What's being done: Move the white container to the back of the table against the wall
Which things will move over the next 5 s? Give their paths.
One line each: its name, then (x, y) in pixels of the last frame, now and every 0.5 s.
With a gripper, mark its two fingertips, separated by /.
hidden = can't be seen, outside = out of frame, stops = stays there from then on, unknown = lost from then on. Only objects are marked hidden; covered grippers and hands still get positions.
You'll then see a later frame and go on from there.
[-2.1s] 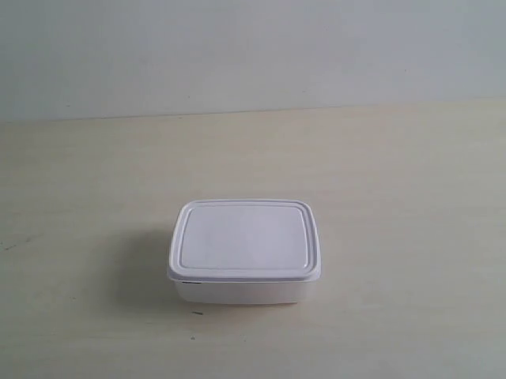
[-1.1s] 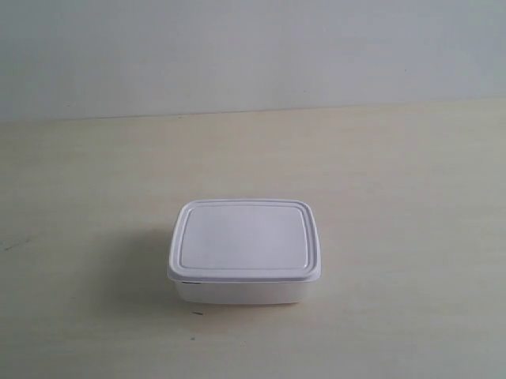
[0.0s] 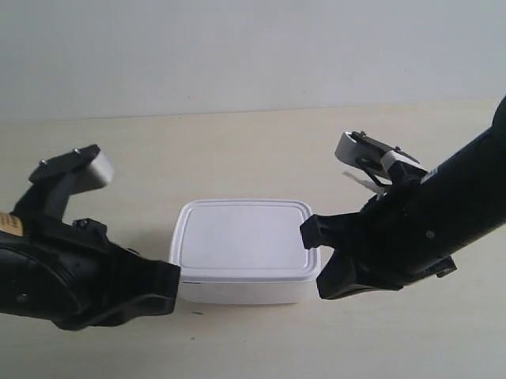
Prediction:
white lidded container: (244, 251) (244, 251) (245, 249) (245, 227) (244, 201) (241, 177) (239, 159) (237, 148) (236, 138) (235, 131) (235, 125)
robot's left gripper: (175, 301)/(176, 301) (200, 344)/(202, 344) (217, 313)/(219, 313) (222, 283)/(224, 283) (223, 255)/(224, 255) (220, 222)/(221, 222) (233, 202)/(234, 203) (212, 185)/(213, 185) (217, 171)/(218, 171) (218, 163)/(219, 163) (212, 149)/(214, 150)
robot's right gripper: (318, 291)/(319, 291) (307, 314)/(308, 314) (301, 299)/(301, 299) (291, 264)/(291, 264) (288, 236)/(288, 236) (277, 210)/(277, 210) (267, 191)/(267, 191) (263, 172)/(264, 173) (255, 161)/(255, 161) (259, 154)/(260, 154) (256, 142)/(257, 142)

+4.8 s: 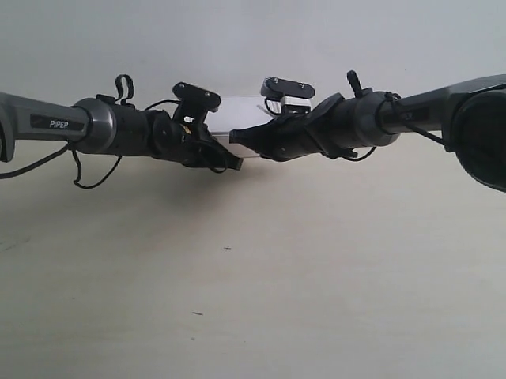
white lidded container: (235, 127) (234, 123) (234, 119) stops
robot's left gripper: (219, 154)/(220, 155) (212, 150)/(213, 151) (210, 135)/(211, 135) (210, 136)/(212, 137) (221, 132)/(223, 132) (218, 136)/(219, 137) (178, 124)/(179, 125) (53, 67)/(55, 68) outside outside outside
robot's right gripper: (257, 149)/(257, 149) (256, 133)/(256, 133) (252, 136)/(253, 136) (260, 136)/(260, 136) (299, 124)/(299, 124) (295, 129)/(296, 129) (299, 152)/(299, 152) (376, 132)/(376, 132) outside outside outside

